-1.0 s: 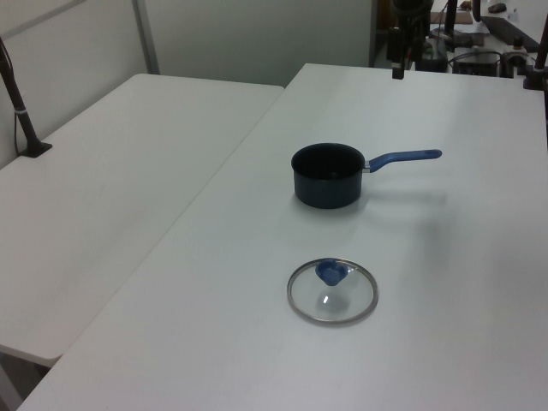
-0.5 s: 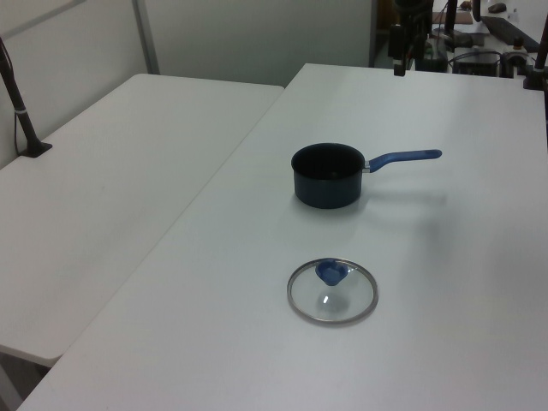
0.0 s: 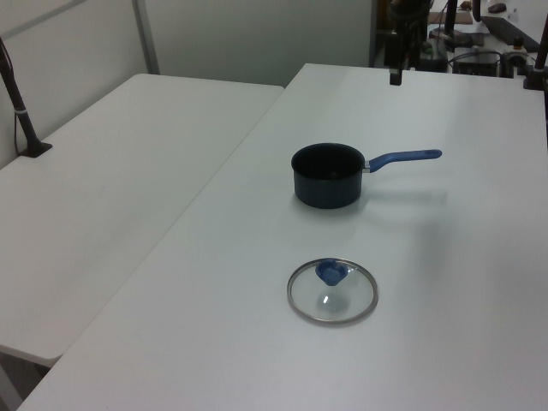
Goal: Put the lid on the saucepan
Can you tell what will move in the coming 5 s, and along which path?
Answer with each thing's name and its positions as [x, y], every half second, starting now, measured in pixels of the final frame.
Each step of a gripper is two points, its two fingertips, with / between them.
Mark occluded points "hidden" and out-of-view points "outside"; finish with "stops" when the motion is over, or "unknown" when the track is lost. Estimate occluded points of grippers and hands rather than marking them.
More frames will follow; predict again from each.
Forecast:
glass lid with blue knob: [332, 290] [332, 290] [332, 290] [332, 290] [332, 290] [332, 290] [332, 288] [330, 270] [342, 223] [338, 173] [335, 138]
gripper: [413, 68]/[396, 85] [390, 125]/[366, 142] [362, 209]/[339, 232] [354, 246]/[330, 273] [347, 259]/[322, 286] [341, 263]/[319, 287] [338, 268]/[322, 286] [334, 249]/[317, 267] [353, 192]/[335, 208] [346, 141]/[327, 151] [347, 110]/[327, 117]

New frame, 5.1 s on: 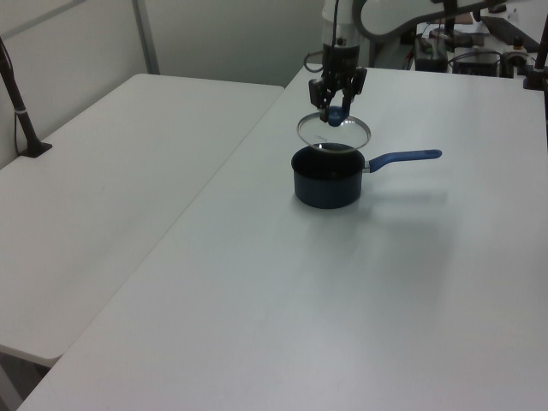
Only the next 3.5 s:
glass lid with blue knob: [334, 131] [328, 154] stops
gripper: [345, 115]/[326, 122] [338, 139]/[320, 148] [337, 142]/[319, 150] [336, 142]/[318, 150] [337, 142]/[319, 150] [341, 137]/[312, 151] [368, 106]/[345, 123] [419, 80]/[400, 100]

